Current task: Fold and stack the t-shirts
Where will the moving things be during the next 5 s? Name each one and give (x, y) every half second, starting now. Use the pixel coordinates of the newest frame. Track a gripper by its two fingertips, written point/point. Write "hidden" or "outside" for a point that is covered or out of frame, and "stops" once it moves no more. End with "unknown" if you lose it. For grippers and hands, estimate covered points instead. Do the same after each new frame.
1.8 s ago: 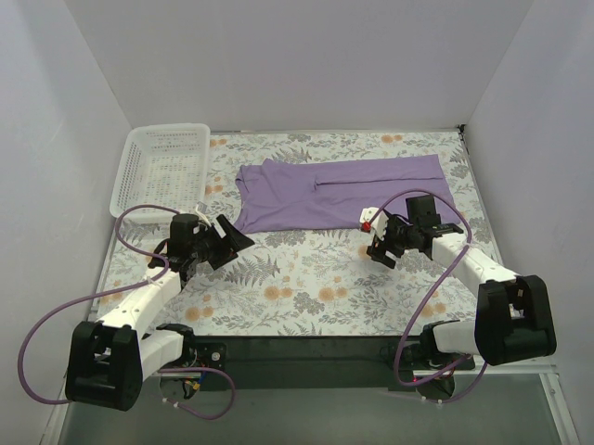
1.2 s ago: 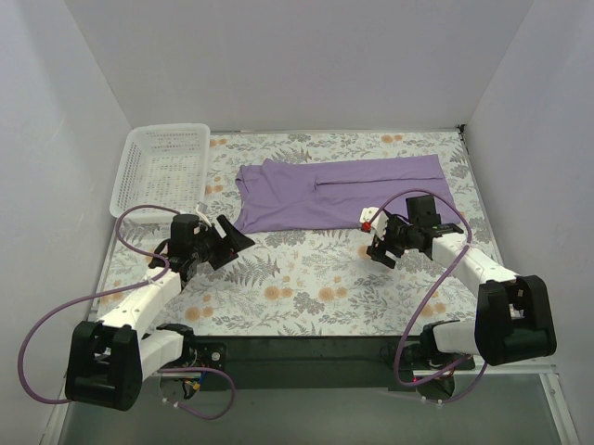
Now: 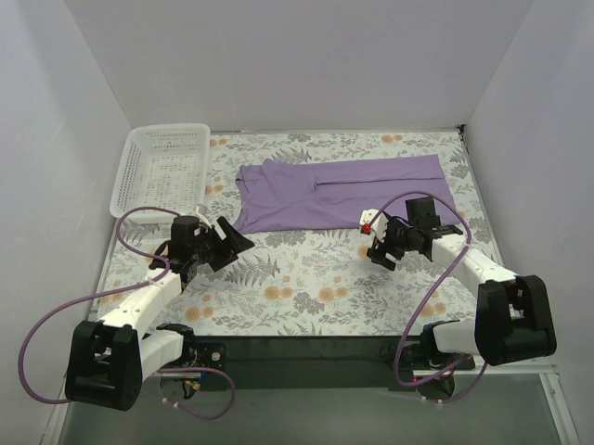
robot's left gripper: (238, 256)/(253, 244) (238, 256)/(253, 244) (238, 257)/(253, 244) (238, 258)/(253, 245) (239, 259)/(253, 246) (242, 239)/(252, 227) (234, 233)/(242, 224) (235, 231)/(237, 229) (233, 231)/(242, 225) (231, 211)/(252, 201) (208, 228)/(240, 224)

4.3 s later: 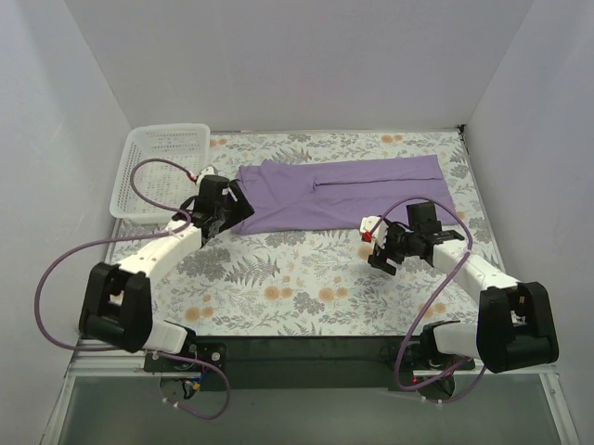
purple t-shirt: (341, 196) (341, 196) (341, 196) (341, 196) (341, 196) (349, 216) (356, 232) (361, 240) (361, 240) (357, 237) (347, 229)
robot's left gripper: (233, 219)/(252, 208) (215, 217)/(244, 212) (202, 228)/(235, 224) (202, 228)/(235, 224) (202, 228)/(234, 224) (202, 228)/(235, 224) (216, 230)/(245, 227) (257, 261)/(272, 251) (253, 253)/(264, 243) (252, 237)/(254, 236) (245, 195)/(247, 194)
robot's right gripper: (372, 265)/(377, 239) (373, 262)/(376, 234) (375, 261)/(375, 236) (373, 233)/(375, 215) (373, 225)/(373, 224) (376, 254)/(376, 254) (381, 286)/(381, 269) (373, 234)/(380, 220) (374, 242)/(381, 229) stops

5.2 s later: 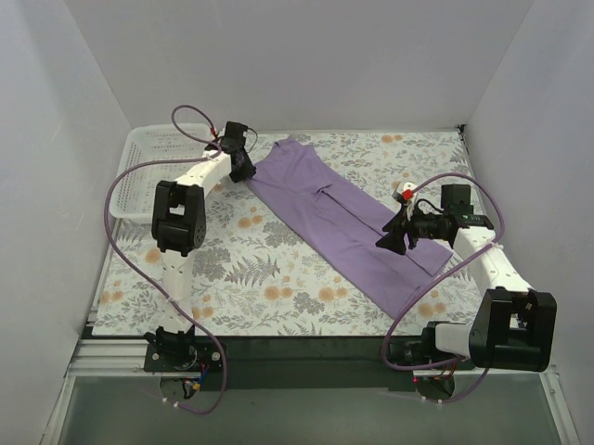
purple t-shirt: (342, 223) (342, 223) (342, 223) (342, 223) (342, 223) (342, 223) (335, 236) (331, 244) stops
robot's left gripper: (243, 179)/(249, 176) (240, 169)/(260, 164) (294, 292)/(309, 299) (313, 279)/(329, 273) (327, 267)/(334, 262) (328, 265)/(330, 264) (302, 287)/(305, 285) (263, 264)/(284, 256) (253, 234)/(270, 226) (243, 246)/(260, 241) (242, 249)/(260, 244)
robot's right gripper: (376, 243)/(382, 229) (378, 245)/(385, 230) (394, 258)/(403, 240) (398, 261)/(410, 246) (396, 260)/(408, 245) (396, 259)/(407, 244) (395, 259)/(406, 244) (394, 259)/(405, 243) (374, 225)/(382, 218) (332, 182)/(344, 183) (327, 184)/(331, 184)

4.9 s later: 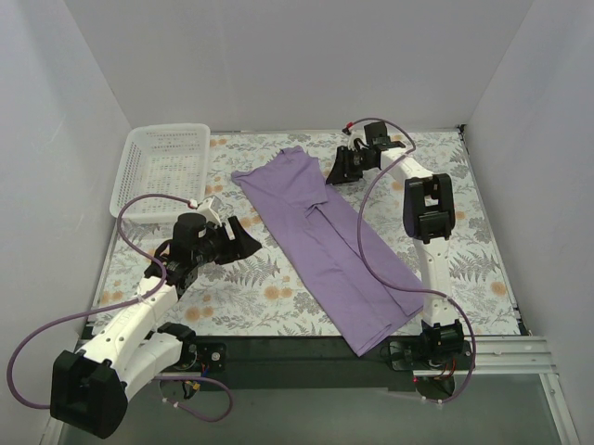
purple t-shirt: (331, 244) (339, 242) (346, 241) stops
robot's right gripper: (327, 182)/(333, 183) (331, 187)/(331, 187) (359, 183)/(360, 183) (362, 160)/(369, 163) (349, 157)/(353, 162) (346, 158)/(349, 161) (349, 156)/(351, 158) (350, 154)/(350, 154) (349, 149)/(349, 149) (332, 160)/(332, 160) (313, 172)/(315, 172)

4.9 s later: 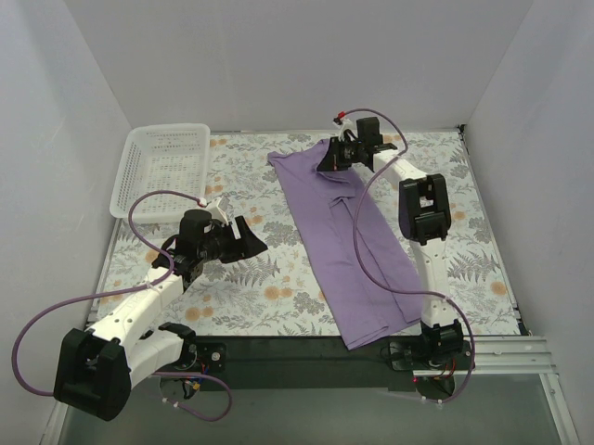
robot's left gripper: (249, 251)/(267, 246) (254, 249)/(270, 246) (300, 288)/(312, 304) (320, 315)/(327, 340) (325, 332)/(331, 359) (339, 328)/(345, 353) (351, 331)/(355, 348) (354, 337)/(354, 340) (352, 337)/(353, 339) (353, 334)/(354, 337) (355, 330)/(356, 332)
robot's right gripper: (317, 169)/(317, 169) (317, 177)/(325, 168) (364, 248)/(369, 221) (382, 272)/(386, 239) (387, 285)/(392, 253) (393, 289)/(397, 257) (396, 288)/(401, 258) (397, 291)/(401, 261) (414, 314)/(408, 287) (419, 318)/(413, 303) (420, 320)/(414, 309)

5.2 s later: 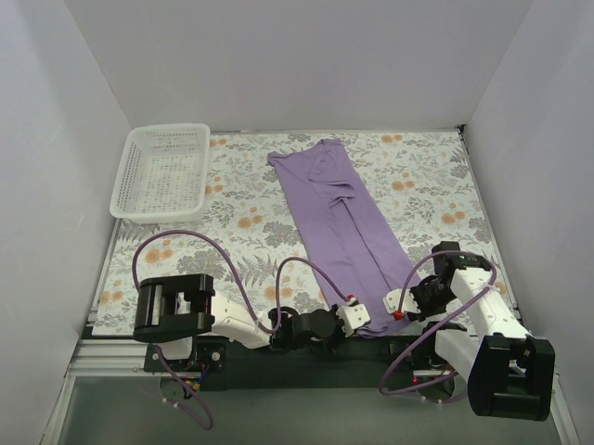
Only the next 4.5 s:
purple t-shirt: (346, 239) (344, 235) (341, 231) (339, 226) (338, 218) (337, 210) (336, 204) stops
robot's left gripper: (355, 329)/(356, 331) (354, 328)/(355, 330) (350, 317)/(351, 319) (341, 296)/(343, 297) (325, 270)/(326, 272) (316, 236)/(318, 237) (307, 217)/(309, 218) (304, 211)/(306, 212) (301, 206)/(303, 207) (298, 203)/(300, 204)
robot's right gripper: (418, 316)/(415, 310) (415, 309)/(415, 309) (408, 291)/(408, 291) (393, 275)/(393, 275) (378, 244)/(378, 244) (371, 214)/(371, 214) (363, 195)/(363, 195) (357, 189)/(357, 189) stops

